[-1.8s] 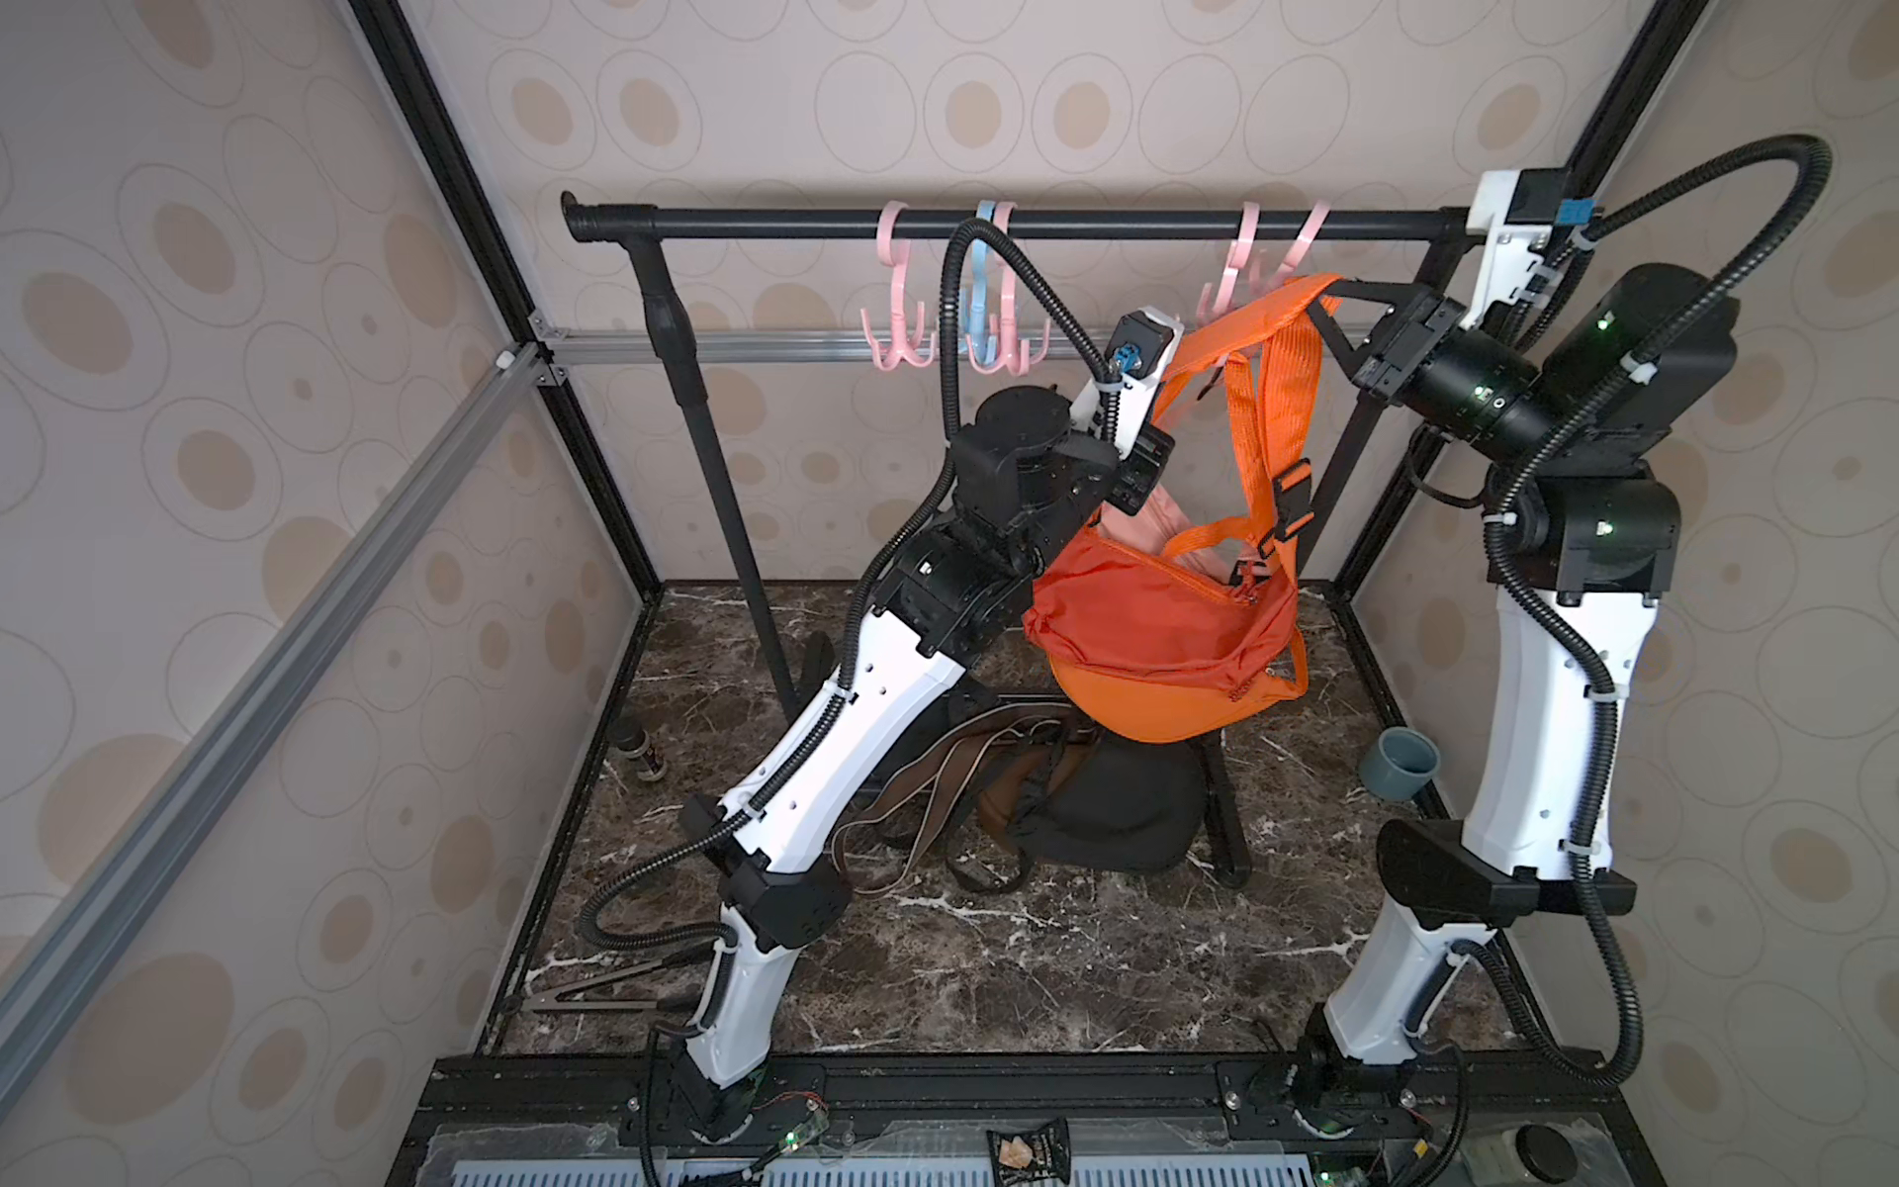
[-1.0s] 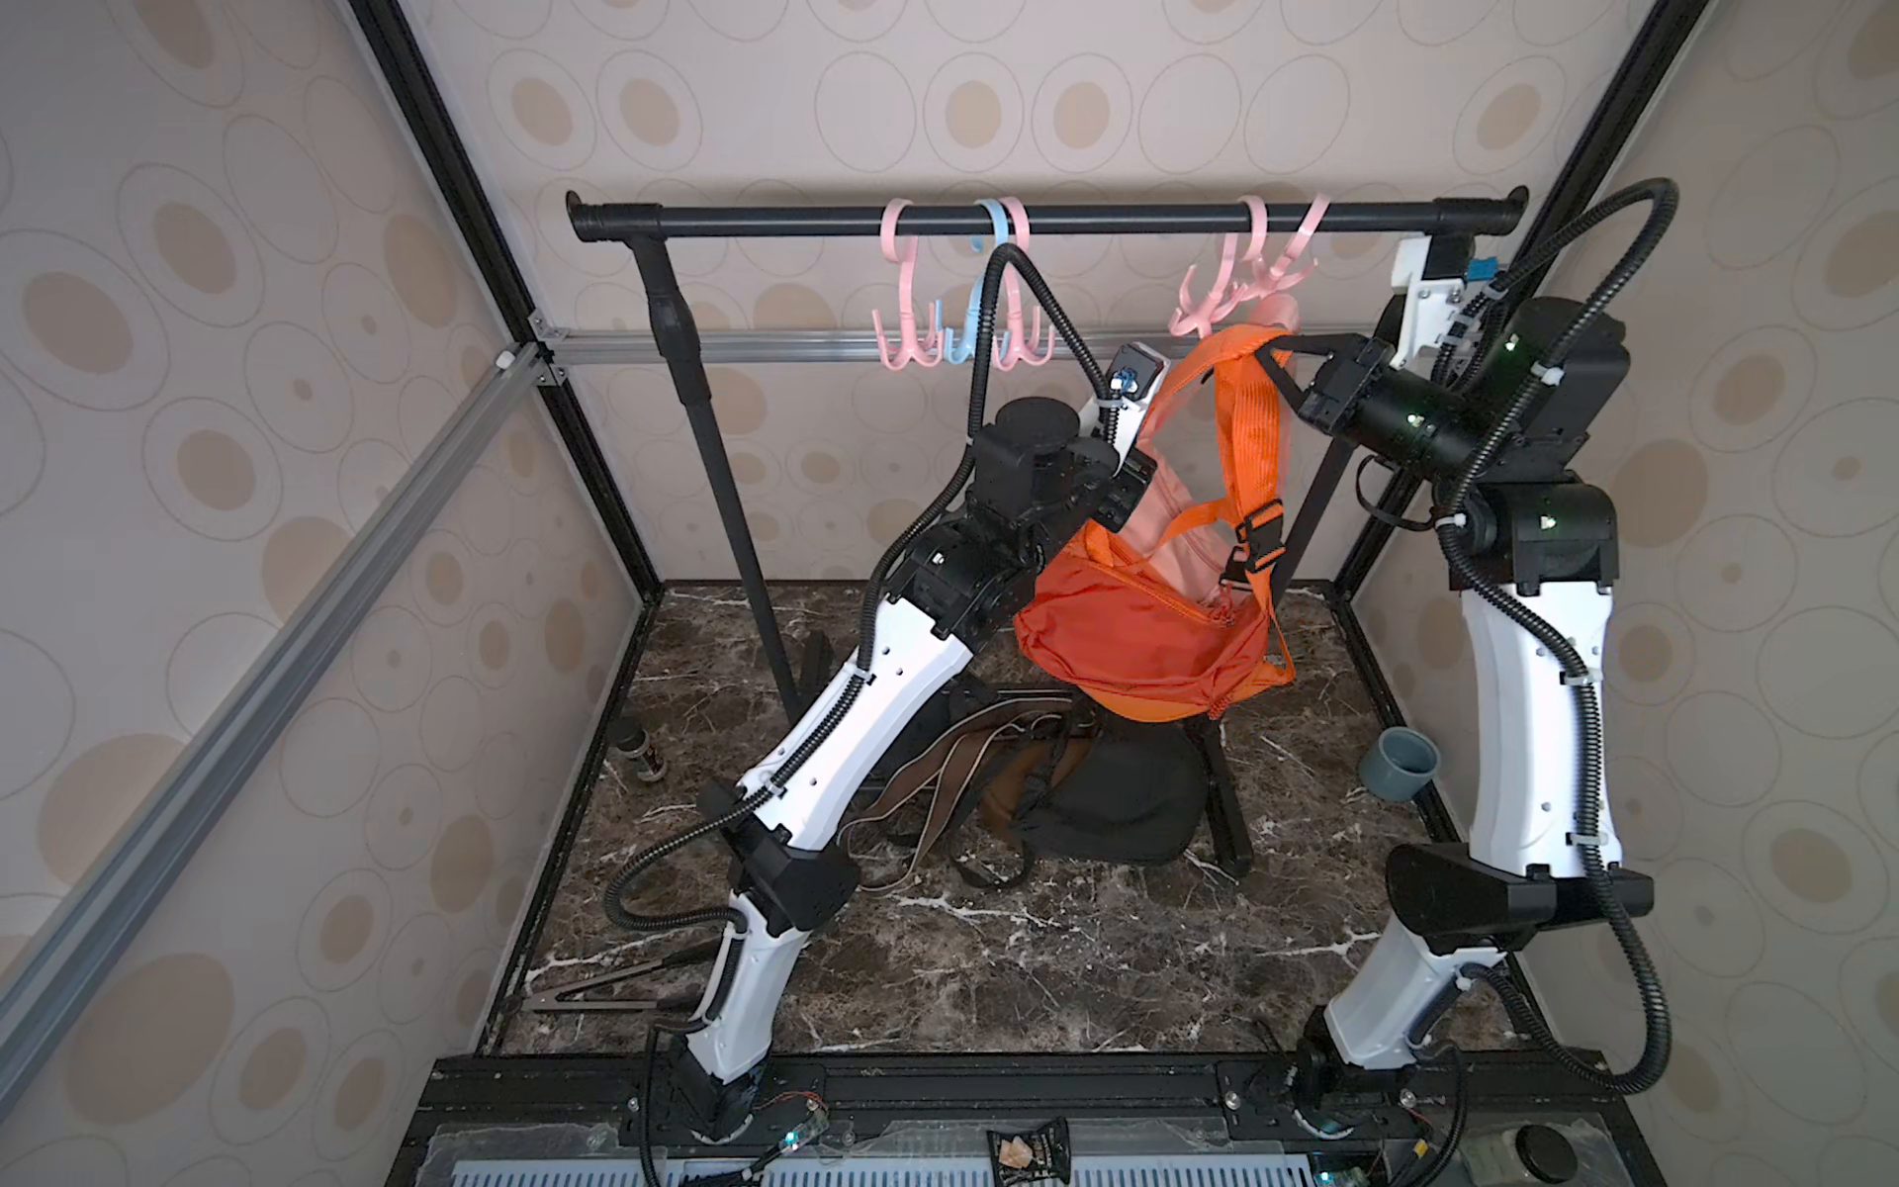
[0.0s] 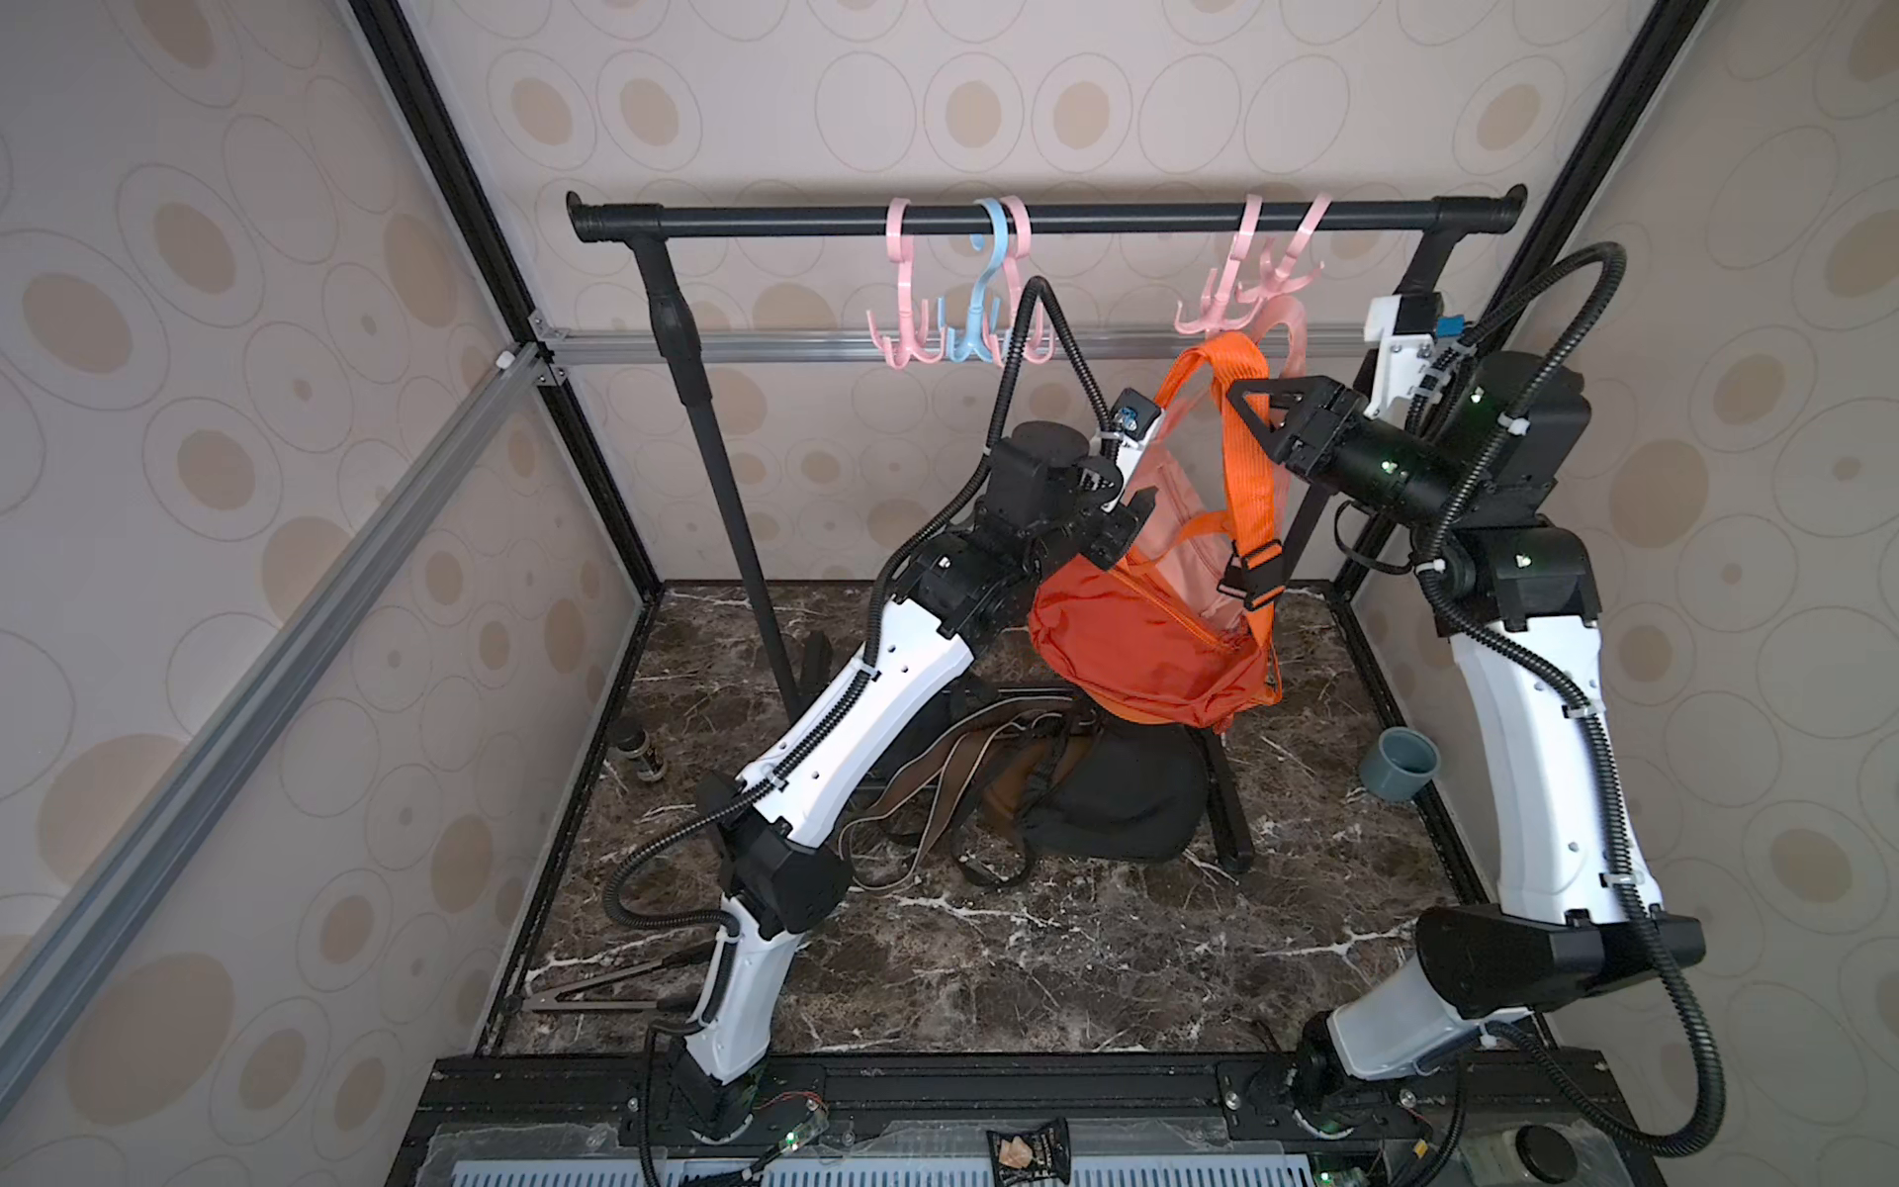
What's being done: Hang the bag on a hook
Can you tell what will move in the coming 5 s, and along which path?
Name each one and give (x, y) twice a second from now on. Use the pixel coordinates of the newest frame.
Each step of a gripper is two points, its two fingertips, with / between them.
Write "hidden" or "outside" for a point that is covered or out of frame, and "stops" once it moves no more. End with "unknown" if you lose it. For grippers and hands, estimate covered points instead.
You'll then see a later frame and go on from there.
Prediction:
black waist bag: (1101, 798) (1101, 798) (1101, 798) (1101, 798) (1101, 798) (1106, 798) (1123, 801) (1157, 813) (974, 872) (972, 885) (1034, 888)
robot's left gripper: (1116, 463)/(1160, 492) (1068, 491)/(1134, 536) (925, 597)/(1012, 642) (834, 696)/(922, 725) (780, 692)/(876, 705) (778, 693)/(874, 705) (786, 693)/(881, 710) (860, 701)/(940, 762) (928, 671)/(995, 758) (899, 643)/(975, 737) (949, 646)/(1013, 746)
robot's right gripper: (1230, 387)/(1247, 401) (1251, 434)/(1279, 449) (1138, 619)/(1180, 610) (946, 865)/(986, 845) (928, 879)/(965, 865) (952, 864)/(955, 863) (942, 796)/(942, 796) (970, 647)/(970, 647) (985, 609)/(985, 609) (985, 615)/(985, 615) (981, 642)/(981, 642)

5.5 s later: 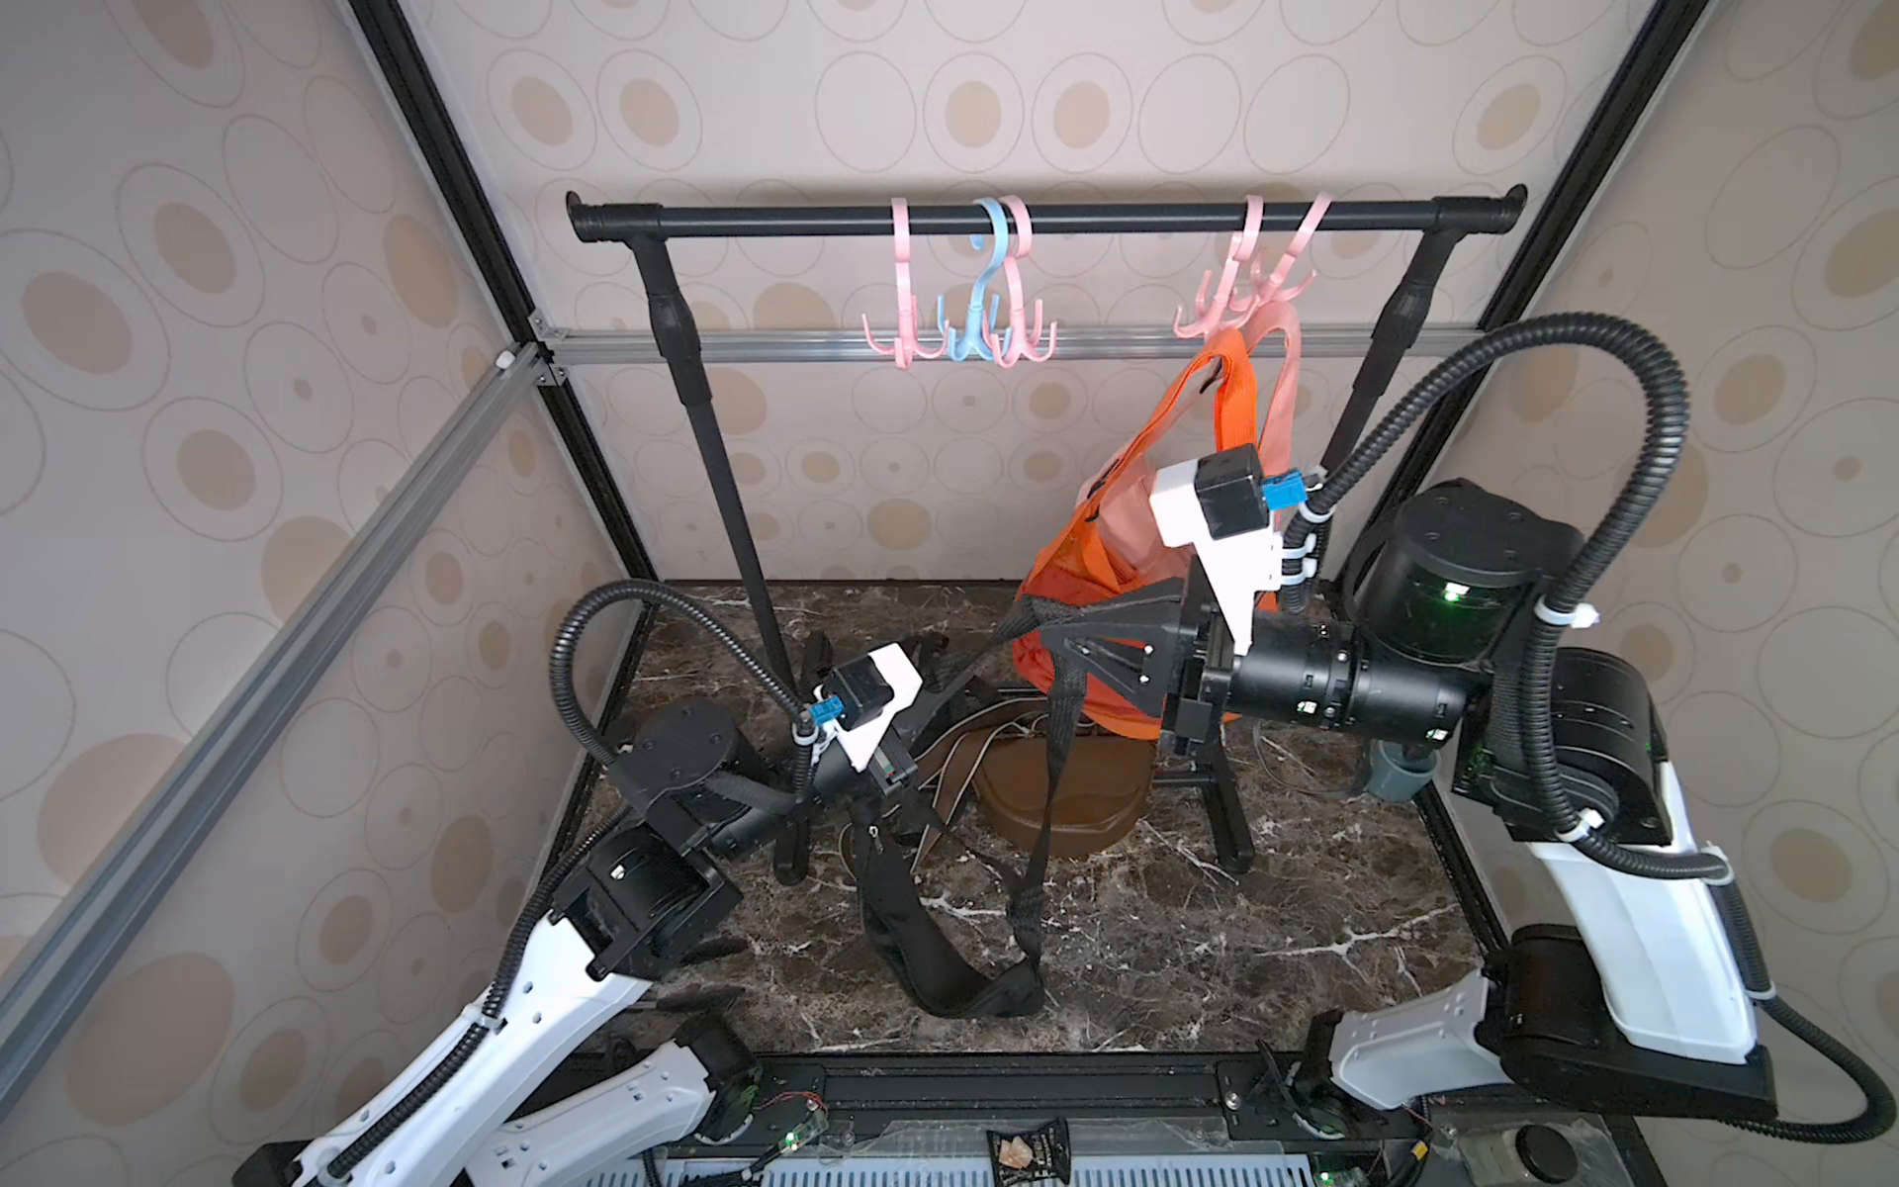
orange bag: (1142, 605) (1139, 611) (1139, 608) (1142, 605) (1136, 588) (1122, 576) (1115, 559) (1113, 579) stops
black waist bag: (949, 890) (1044, 742) (1018, 635) (1000, 659) (1000, 620) (958, 644) (989, 628) stops
robot's left gripper: (981, 674)/(981, 674) (1039, 511)/(1039, 511) (1038, 364)/(1038, 364) (1046, 363)/(1046, 363) (1015, 346)/(1015, 346) (995, 352)/(995, 352) (1012, 392)/(1013, 392) (1029, 419)/(1029, 419) (1020, 448)/(1035, 455) (951, 441)/(1040, 485) (823, 562)/(921, 591)
robot's right gripper: (1045, 629)/(1045, 629) (1152, 399)/(1152, 399) (1131, 309)/(1131, 309) (1133, 286)/(1133, 286) (1123, 281)/(1123, 281) (1103, 299)/(1103, 299) (1051, 354)/(1051, 354) (1053, 380)/(1054, 380) (1040, 411)/(1053, 411) (1075, 372)/(1092, 363) (980, 405)/(1008, 385)

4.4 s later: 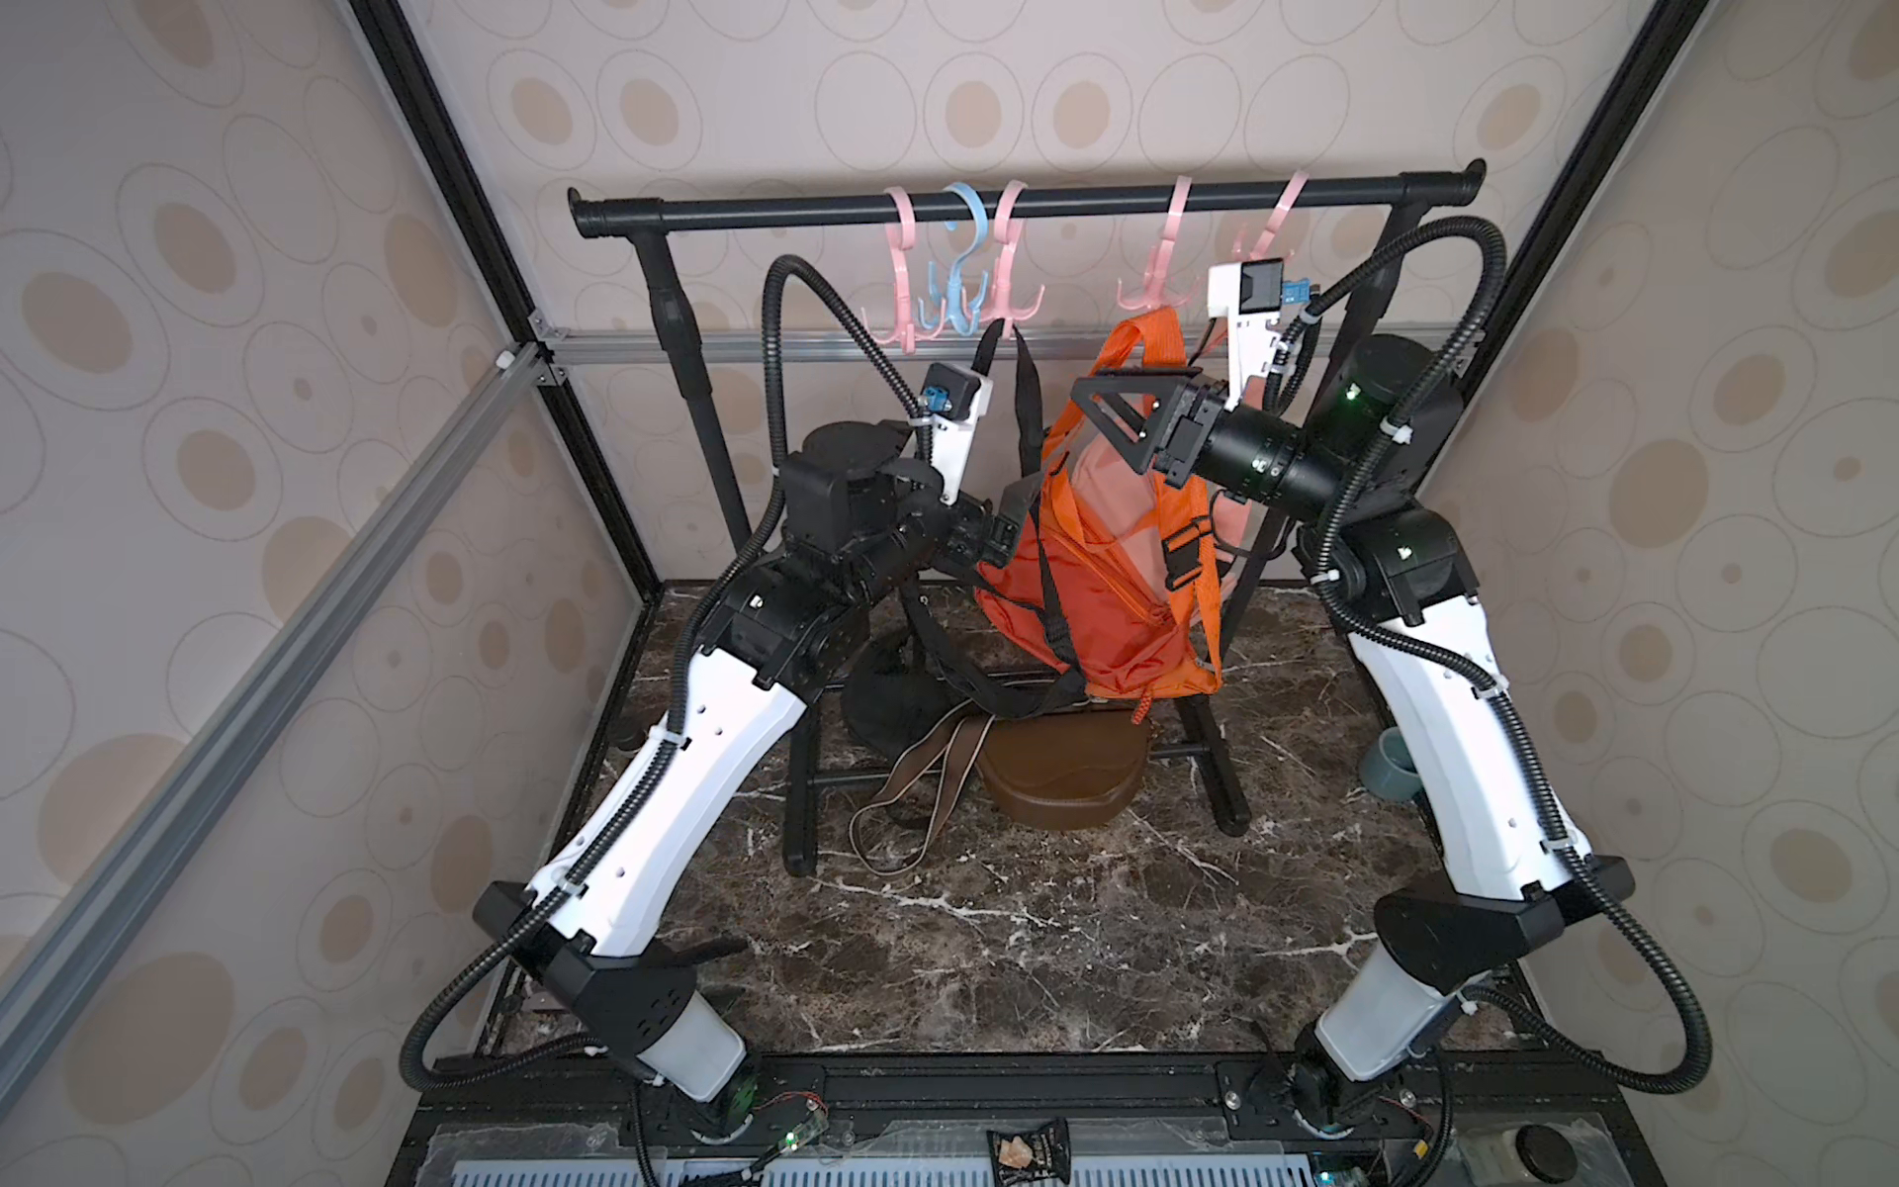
pink plastic hook: (1006, 264) (1006, 264) (1006, 264) (1021, 263) (1076, 260) (1069, 258) (1050, 258) stops
robot's left gripper: (963, 434)/(1050, 478) (833, 541)/(932, 572) (796, 631)/(891, 652) (783, 635)/(880, 654) (783, 636)/(880, 654) (785, 636)/(881, 655) (784, 663)/(877, 679) (761, 687)/(855, 695) (759, 685)/(853, 693) (762, 685)/(856, 694) (776, 684)/(869, 700)
robot's right gripper: (1074, 386)/(1091, 378) (988, 408)/(1014, 389) (915, 427)/(946, 397) (931, 389)/(973, 357) (1008, 343)/(1057, 318) (1079, 343)/(1138, 317) (1019, 579)/(1070, 537) (961, 789)/(1010, 766) (921, 854)/(961, 846) (925, 834)/(929, 833) (949, 770)/(949, 770)

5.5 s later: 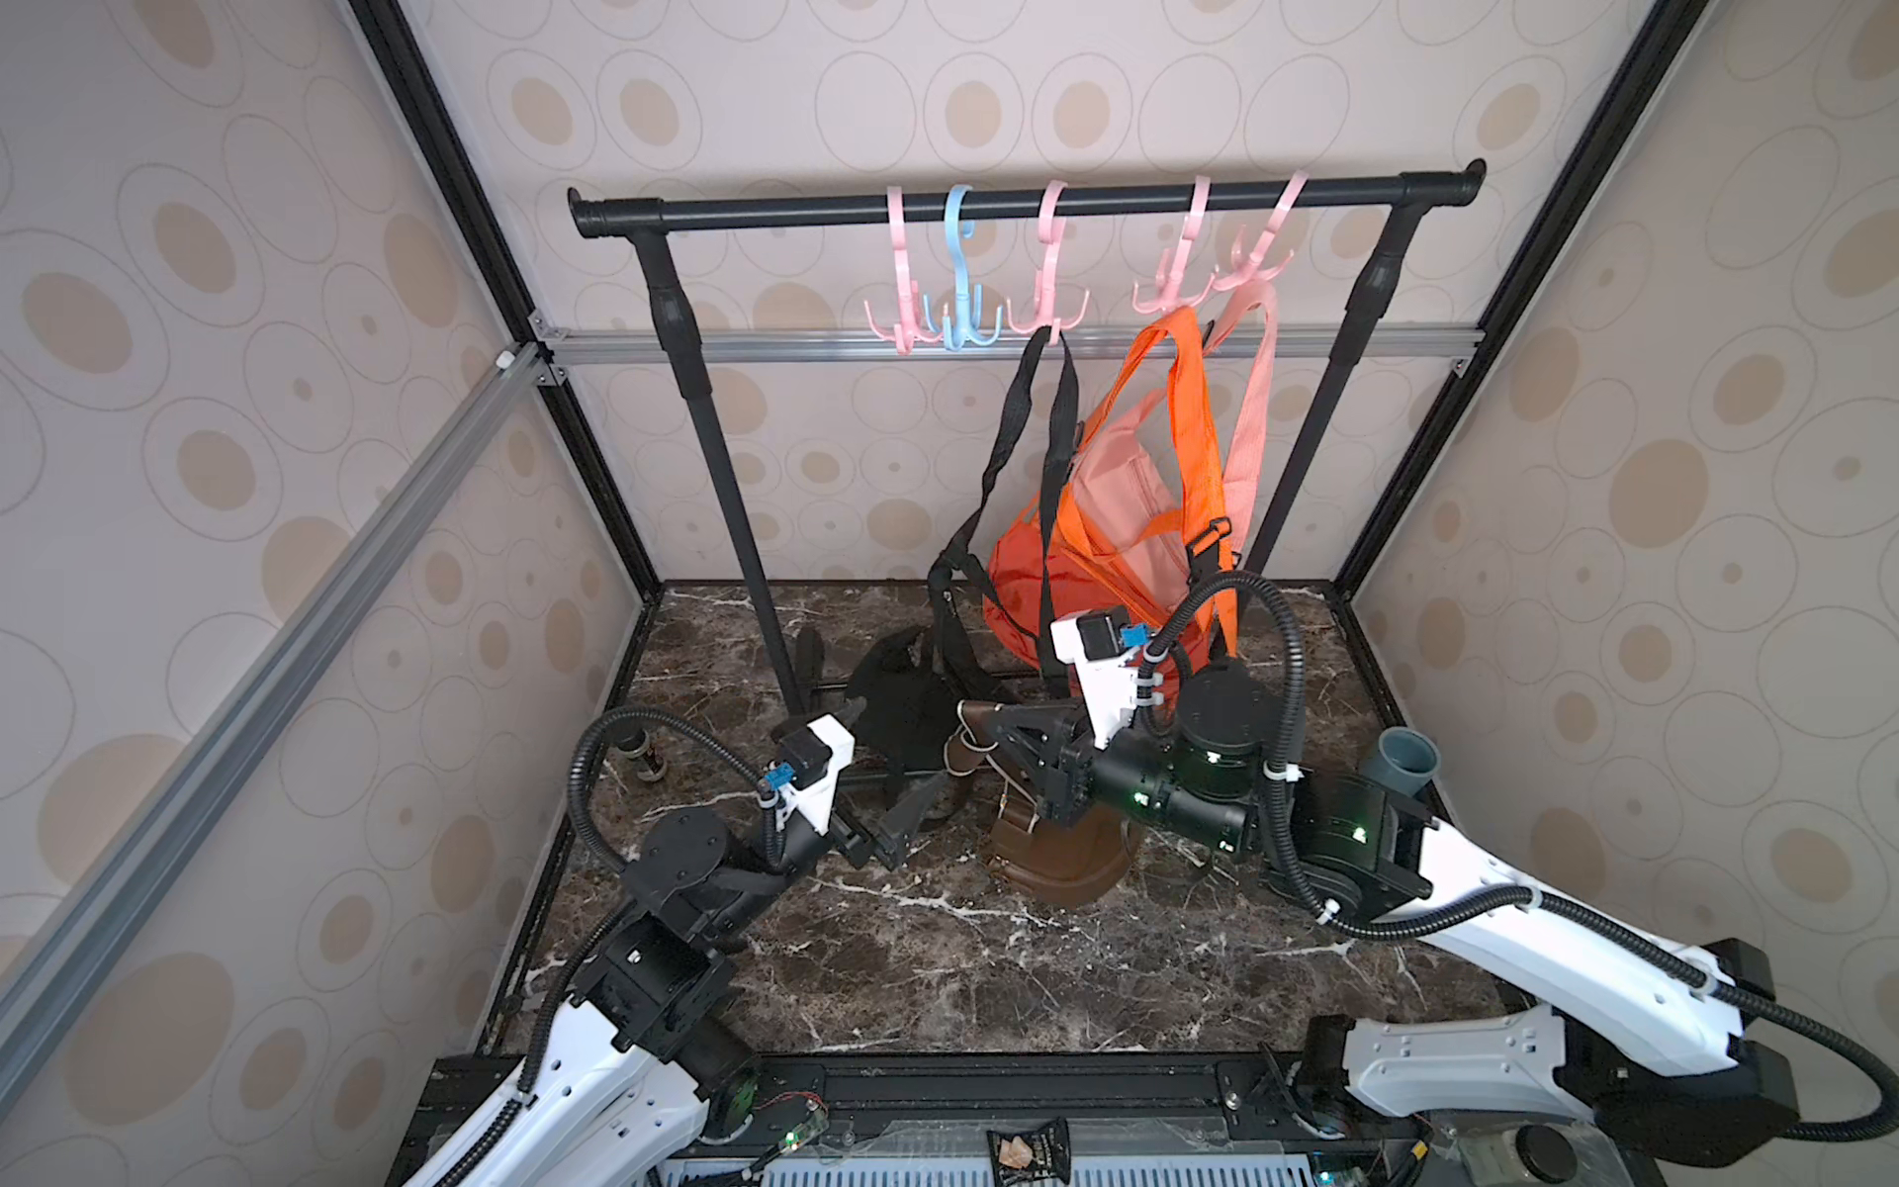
black waist bag: (1000, 656) (995, 661) (990, 666) (993, 661) (1003, 654) (1016, 658) (1010, 656) (1009, 656) (1011, 656) (1017, 652) (1036, 641)
brown leather bag: (1059, 831) (1052, 857) (1044, 883) (1044, 887) (1038, 873) (989, 849) (959, 835) (946, 831) (946, 829) (954, 785) (969, 729)
robot's left gripper: (886, 710)/(954, 781) (959, 738)/(1002, 818) (975, 757)/(993, 794) (979, 777)/(979, 777) (937, 636)/(937, 636) (975, 500)/(975, 500) (996, 519)/(996, 519) (960, 525)/(960, 525) (957, 526)/(957, 527) (951, 511)/(951, 511) (947, 390)/(947, 390)
robot's right gripper: (987, 718)/(987, 718) (1016, 688)/(1016, 688) (1026, 721)/(1026, 721) (1076, 719)/(1076, 719) (1088, 685)/(1088, 685) (1069, 641)/(1103, 593) (930, 655)/(974, 589) (953, 596)/(996, 548) (950, 581)/(974, 553) (989, 485)/(989, 485) (1005, 364)/(1005, 364)

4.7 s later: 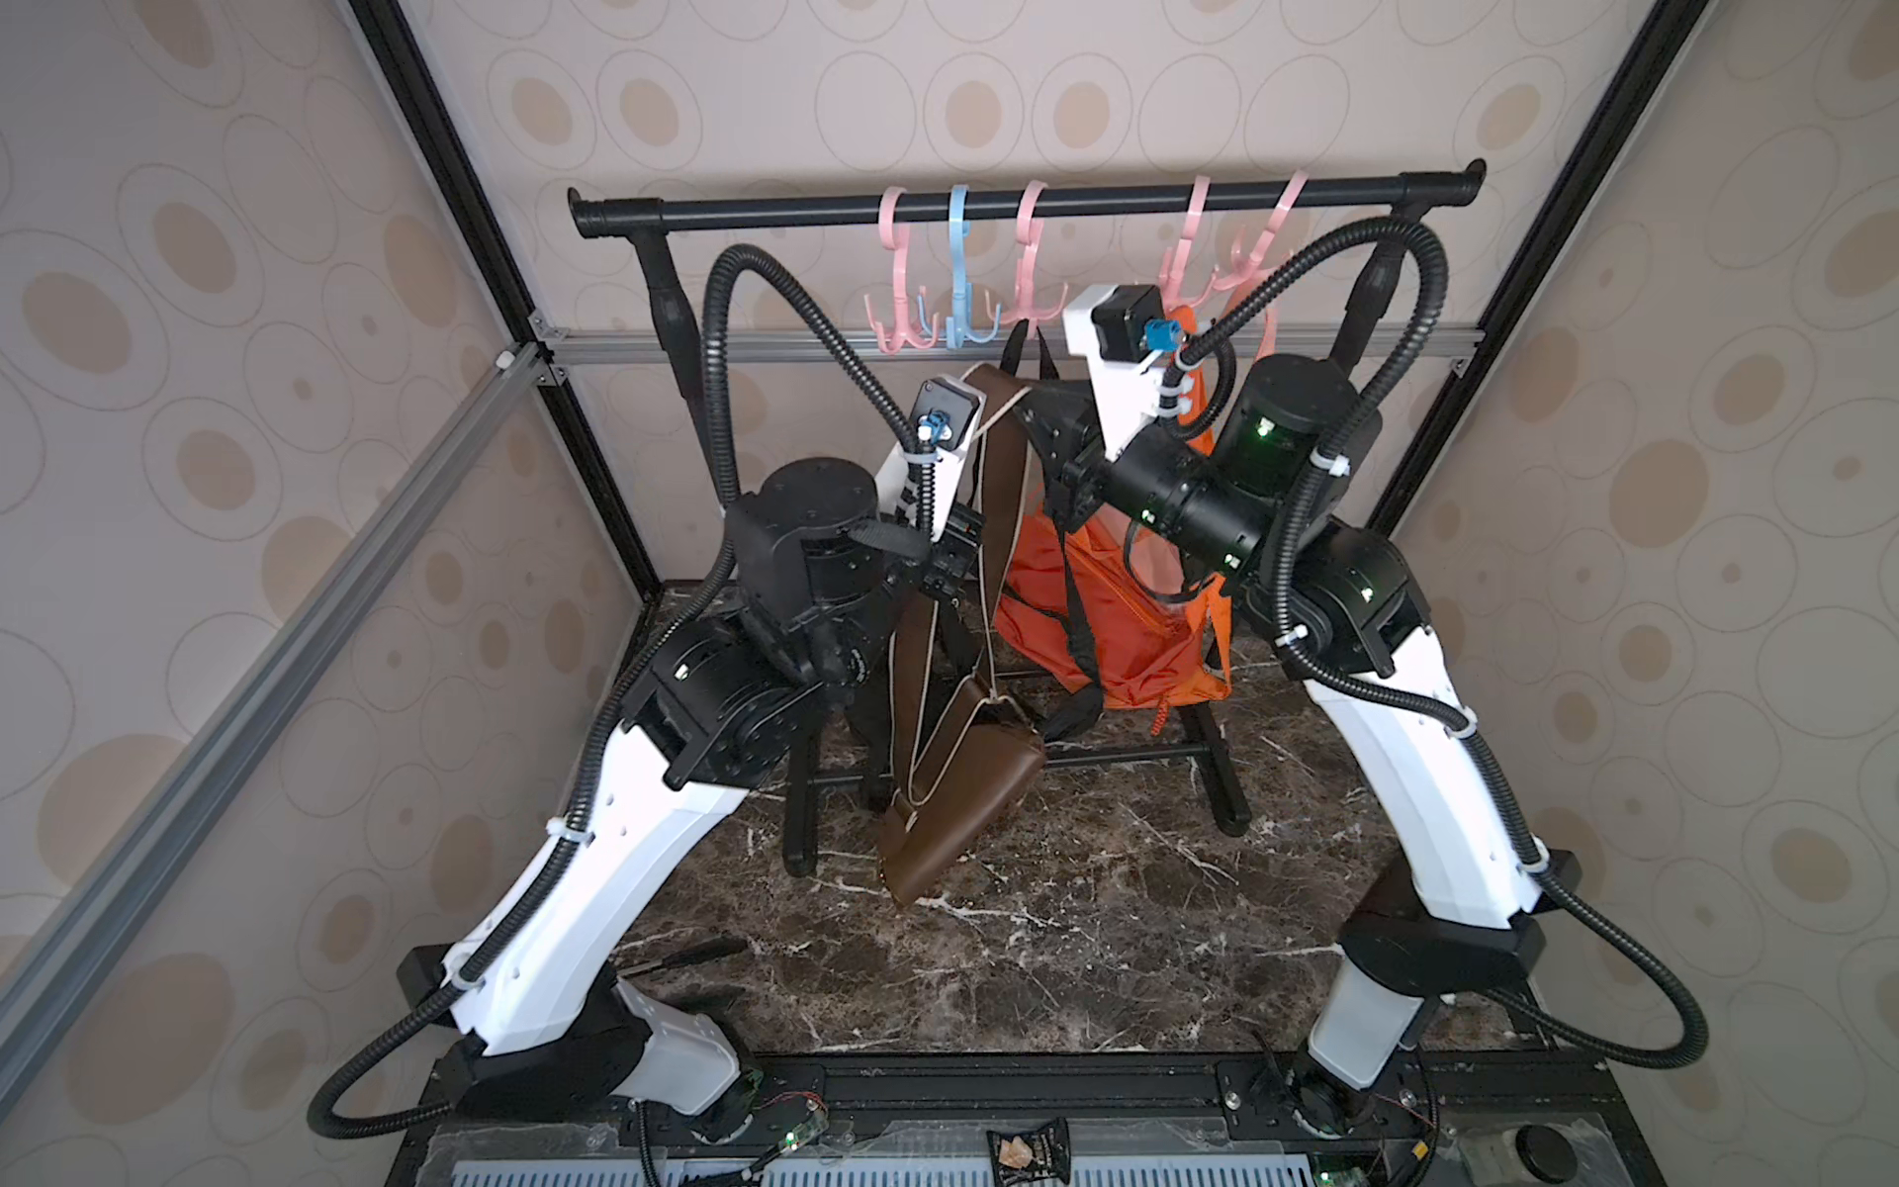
brown leather bag: (958, 760) (968, 717) (950, 712) (956, 712) (971, 714) (977, 722) (979, 726) (977, 706) (977, 699) stops
blue plastic hook: (958, 273) (958, 273) (959, 273) (962, 272) (973, 266) stops
robot's left gripper: (963, 458)/(963, 458) (938, 365)/(938, 366) (926, 345)/(926, 345) (942, 335)/(942, 335) (952, 351)/(953, 351) (971, 365)/(971, 365) (982, 372)/(982, 372) (971, 341)/(971, 341) (959, 326)/(959, 326) (957, 314)/(957, 314) (950, 292)/(951, 292)
robot's right gripper: (1005, 386)/(1005, 386) (1002, 358)/(1002, 358) (996, 349)/(996, 349) (1013, 337)/(1013, 337) (1018, 346)/(1018, 346) (1033, 353)/(1033, 353) (1041, 358)/(1041, 358) (1039, 340)/(1039, 340) (1033, 333)/(1033, 333) (1034, 324)/(1034, 324) (1035, 316)/(1035, 316)

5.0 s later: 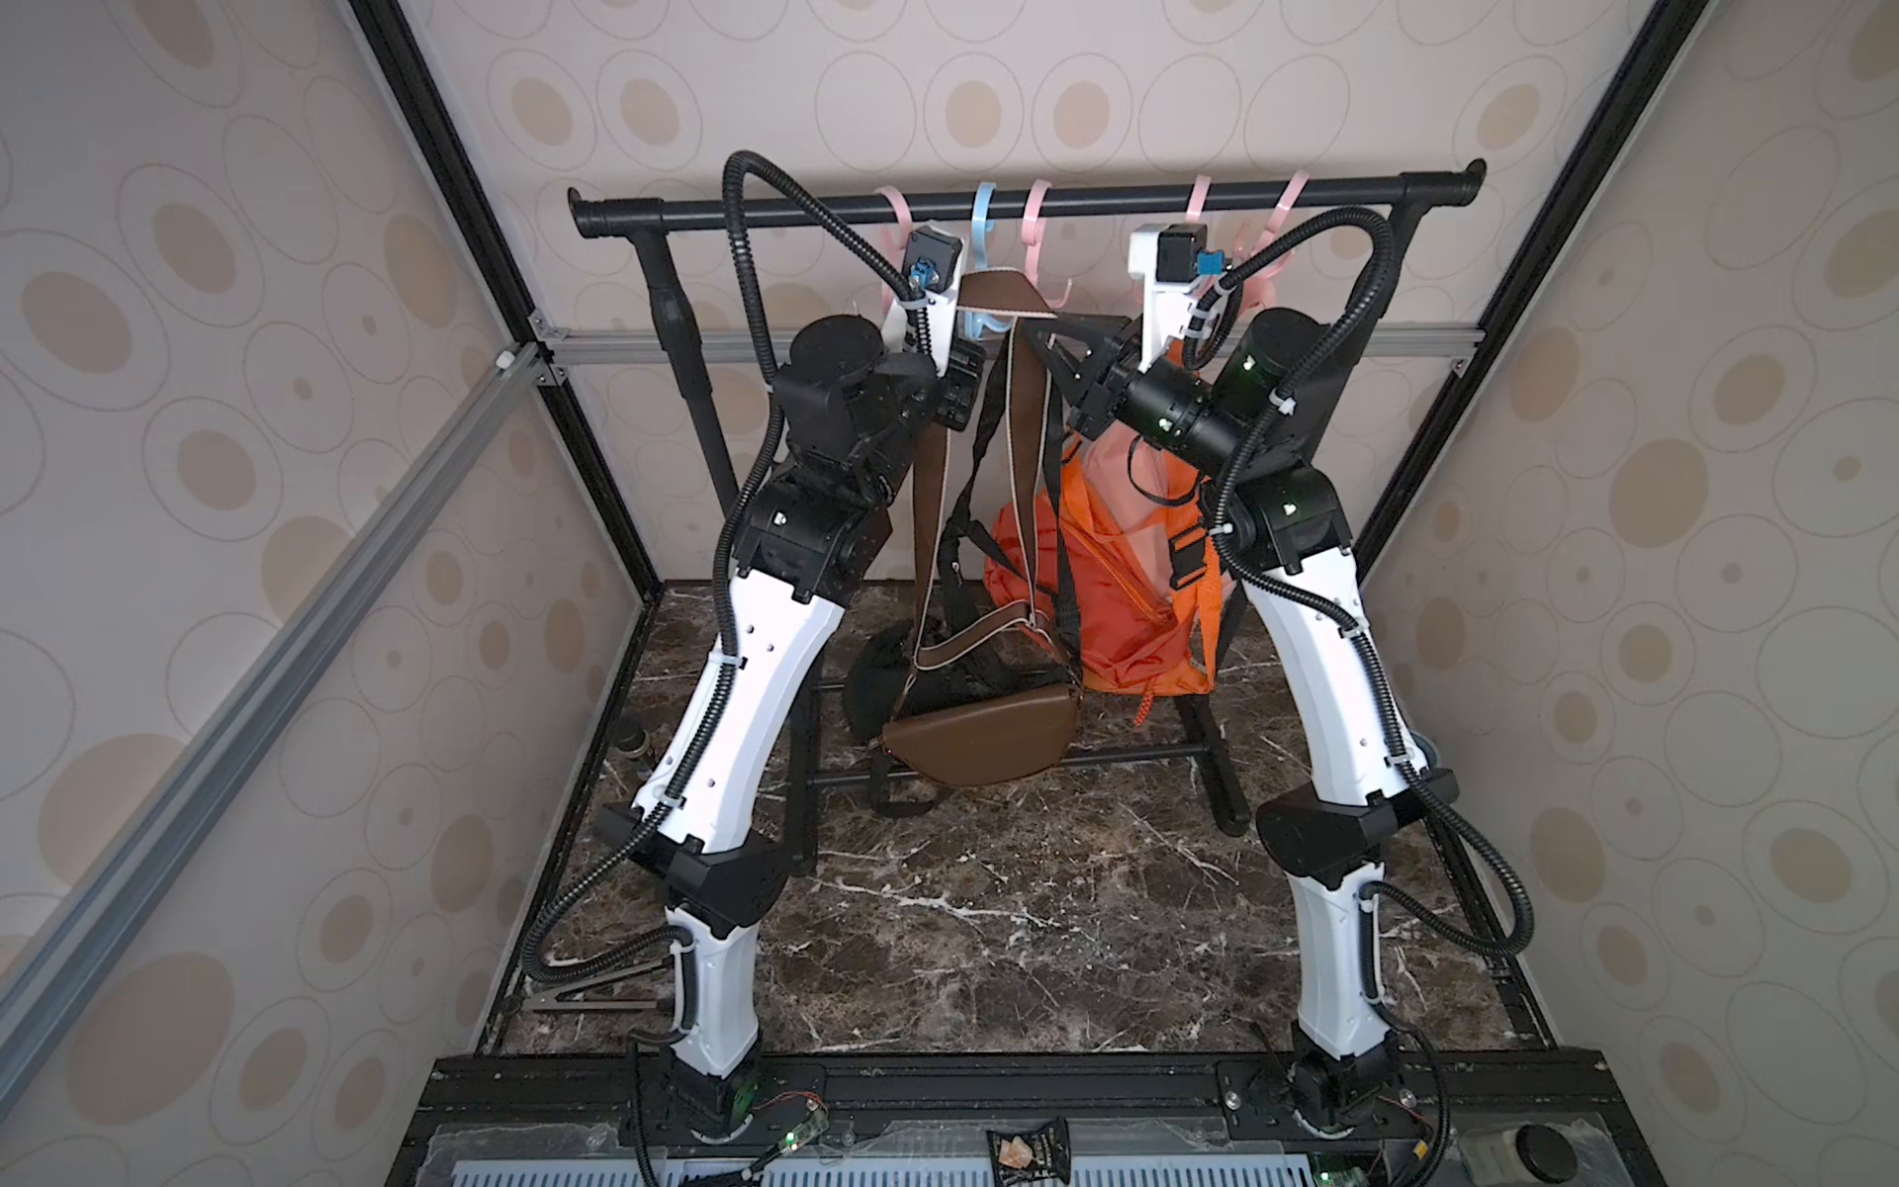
brown leather bag: (982, 688) (982, 691) (983, 696) (986, 707) (988, 709) (992, 710) (1000, 717) (1009, 725) stops
pink plastic hook: (1036, 255) (1041, 249) (1048, 251) (1056, 255) stops
blue plastic hook: (982, 267) (985, 261) (986, 260) (989, 258) (997, 257) (1019, 253) stops
robot's left gripper: (950, 292)/(951, 292) (945, 289)/(946, 289) (951, 299)/(951, 299) (960, 319)/(960, 320) (974, 331)/(974, 332) (949, 363)/(988, 386) (989, 395)/(1038, 429) (992, 426)/(1047, 466) (949, 475)/(1028, 530) (862, 619)/(945, 645) (817, 771)/(881, 756)
robot's right gripper: (1035, 316)/(1035, 316) (1038, 314)/(1038, 314) (1035, 323)/(1035, 323) (1034, 337)/(1034, 337) (1038, 341)/(1038, 341) (1056, 335)/(1056, 335) (1056, 342)/(1056, 342) (1056, 354)/(1069, 349) (1080, 361)/(1112, 348) (1122, 388)/(1165, 374) (1139, 500)/(1182, 481)

